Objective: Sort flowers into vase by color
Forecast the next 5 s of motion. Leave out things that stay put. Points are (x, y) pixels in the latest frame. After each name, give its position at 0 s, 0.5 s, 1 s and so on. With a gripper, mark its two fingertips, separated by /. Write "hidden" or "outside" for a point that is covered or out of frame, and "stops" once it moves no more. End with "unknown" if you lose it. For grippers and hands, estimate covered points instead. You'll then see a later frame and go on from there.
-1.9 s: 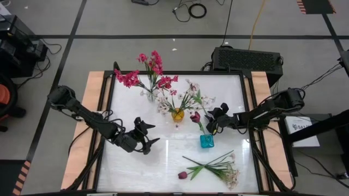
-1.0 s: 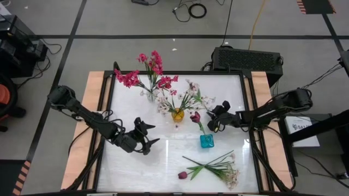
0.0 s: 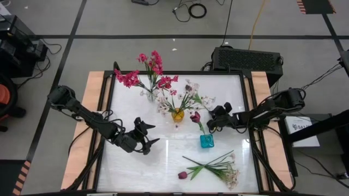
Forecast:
dark red tulip with green leaves: (196, 99) (200, 95) (207, 81) (217, 63) (219, 61) (207, 76) (197, 88) (194, 92) (192, 93) (189, 93) (187, 95)
robot's left gripper: (156, 127)/(160, 139) (155, 128)/(159, 140) (156, 127)/(160, 140) (161, 127)/(164, 141) (168, 115)/(172, 132) (179, 110)/(182, 127) (195, 112)/(196, 129) (201, 114)/(201, 127) (202, 117)/(201, 127) (202, 116)/(201, 121) (202, 114)/(201, 122)
robot's right gripper: (210, 111)/(211, 111) (215, 109)/(215, 109) (219, 101)/(219, 101) (230, 82)/(230, 82) (228, 88)/(228, 88) (213, 97)/(213, 97) (204, 108)/(204, 108) (201, 110)/(201, 110) stops

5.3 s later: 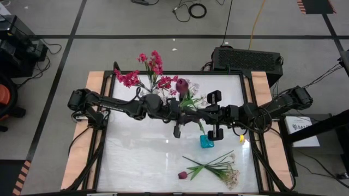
dark red tulip with green leaves: (186, 94) (195, 89) (192, 108) (196, 124) (201, 119) (211, 121) (227, 116) (230, 116) (229, 115) (224, 117) (219, 121)
robot's left gripper: (202, 115)/(202, 117) (197, 120)/(197, 120) (178, 133)/(178, 133) (174, 137)/(174, 137) (173, 135)/(173, 135) (173, 132)/(172, 140) (166, 144)/(165, 156) (165, 152)/(164, 163) (169, 157)/(168, 168) (172, 158)/(171, 169) (172, 158)/(171, 169)
robot's right gripper: (197, 110)/(197, 110) (195, 114)/(195, 110) (206, 119)/(205, 108) (183, 130)/(182, 117) (181, 126)/(181, 124) (190, 127)/(190, 127) (217, 126)/(217, 126) (217, 126)/(217, 126) (217, 124)/(217, 124) (214, 126)/(214, 126) (211, 128)/(211, 128)

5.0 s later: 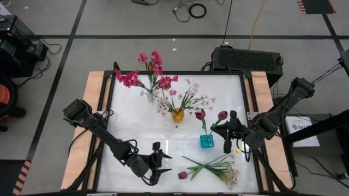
dark red tulip with green leaves: (196, 170) (196, 170) (196, 170) (196, 170) (196, 170) (196, 170) (196, 170) (195, 168) (193, 165) (191, 162) (191, 162)
robot's left gripper: (172, 158)/(171, 169) (172, 158)/(171, 169) (175, 161)/(175, 172) (182, 167)/(182, 178) (187, 167)/(187, 178) (187, 167)/(187, 178) (190, 169)/(190, 179) (190, 166)/(190, 176) (183, 155)/(184, 165) (181, 160)/(182, 171) (182, 158)/(182, 169)
robot's right gripper: (211, 128)/(211, 128) (212, 134)/(213, 128) (219, 138)/(220, 126) (225, 130)/(225, 118) (228, 127)/(227, 116) (225, 139)/(224, 127) (229, 139)/(228, 127) (229, 140)/(228, 129) (228, 143)/(227, 131) (229, 150)/(229, 138) (221, 151)/(221, 144)

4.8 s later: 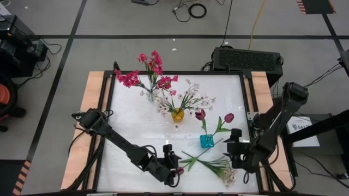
dark red tulip with green leaves: (191, 162) (191, 162) (191, 162) (191, 162) (191, 162) (188, 156) (186, 154) (185, 155) (183, 160) (183, 164) (184, 164)
robot's left gripper: (181, 159)/(182, 169) (182, 160)/(182, 170) (183, 160)/(182, 171) (183, 160)/(183, 171) (183, 160)/(183, 171) (183, 160)/(183, 171) (183, 160)/(183, 171) (183, 158)/(184, 168) (175, 155)/(175, 166) (173, 157)/(174, 168) (172, 154)/(174, 164)
robot's right gripper: (224, 153)/(224, 142) (219, 149)/(219, 144) (219, 147)/(219, 142) (220, 149)/(220, 146) (218, 144)/(217, 139) (218, 146)/(217, 143) (220, 149)/(220, 148) (220, 152)/(220, 152) (217, 157)/(217, 157) (221, 162)/(221, 162) (221, 164)/(221, 163)

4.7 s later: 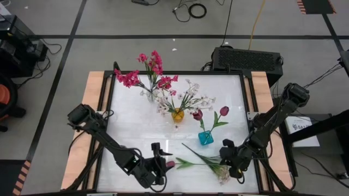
dark red tulip with green leaves: (184, 164) (184, 164) (184, 164) (184, 164) (185, 166) (185, 167) (186, 160) (187, 140) (184, 146) (188, 152) (185, 153)
robot's left gripper: (173, 155)/(174, 166) (172, 154)/(173, 165) (172, 155)/(173, 165) (172, 154)/(173, 165) (172, 154)/(173, 165) (172, 154)/(174, 164) (161, 145)/(165, 157) (168, 152)/(169, 165) (182, 140)/(182, 154) (190, 140)/(190, 154) (194, 142)/(194, 154)
robot's right gripper: (221, 164)/(221, 164) (218, 166)/(218, 162) (204, 172)/(203, 166) (202, 170)/(202, 164) (203, 168)/(202, 165) (202, 166)/(202, 166) (206, 161)/(206, 161) (204, 143)/(204, 143) (197, 145)/(197, 144) (191, 150)/(191, 150) (188, 148)/(188, 148)

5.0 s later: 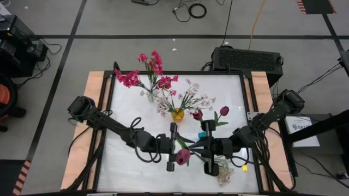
dark red tulip with green leaves: (184, 154) (183, 154) (198, 154) (199, 145) (207, 143) (212, 140) (213, 135) (210, 135) (207, 135) (203, 140) (202, 144)
robot's left gripper: (195, 143)/(194, 154) (194, 149)/(194, 150) (193, 150)/(193, 150) (192, 147)/(192, 148) (191, 145)/(191, 152) (179, 139)/(180, 153) (177, 140)/(177, 155) stops
robot's right gripper: (188, 148)/(188, 148) (188, 148)/(188, 148) (189, 150)/(189, 141) (191, 146)/(191, 144) (196, 142)/(196, 142) (207, 138)/(207, 138) (211, 135)/(211, 135) (209, 130)/(209, 130) (206, 133)/(206, 133) (204, 138)/(204, 138) (203, 137)/(203, 136)

